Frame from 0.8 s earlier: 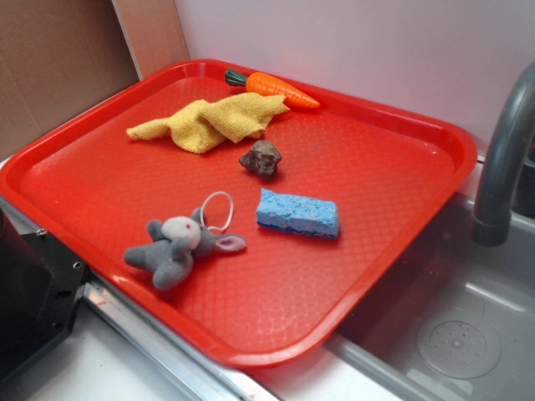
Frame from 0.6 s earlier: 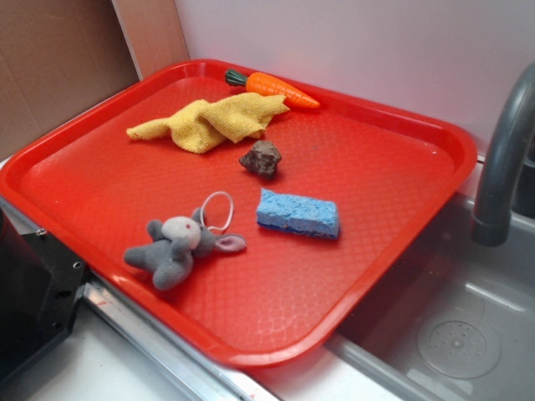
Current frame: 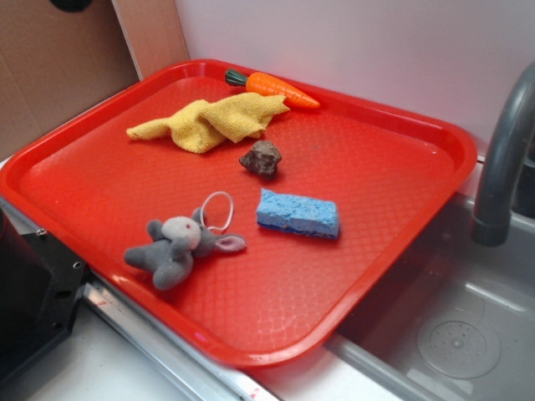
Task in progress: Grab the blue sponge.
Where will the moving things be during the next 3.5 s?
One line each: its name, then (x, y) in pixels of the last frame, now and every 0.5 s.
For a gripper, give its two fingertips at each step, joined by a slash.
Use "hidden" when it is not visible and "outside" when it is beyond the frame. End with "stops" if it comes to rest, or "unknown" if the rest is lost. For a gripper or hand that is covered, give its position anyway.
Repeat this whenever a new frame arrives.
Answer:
blue sponge: (298, 214) (298, 214) (298, 214) (298, 214) (298, 214) (298, 214) (285, 206) (252, 135)
robot's right gripper: outside outside/(167, 23) (240, 30)/(222, 71) (286, 93)/(271, 143) (294, 151)/(289, 200) (322, 196)/(307, 245) (331, 208)/(322, 245) (289, 137)/(293, 169)

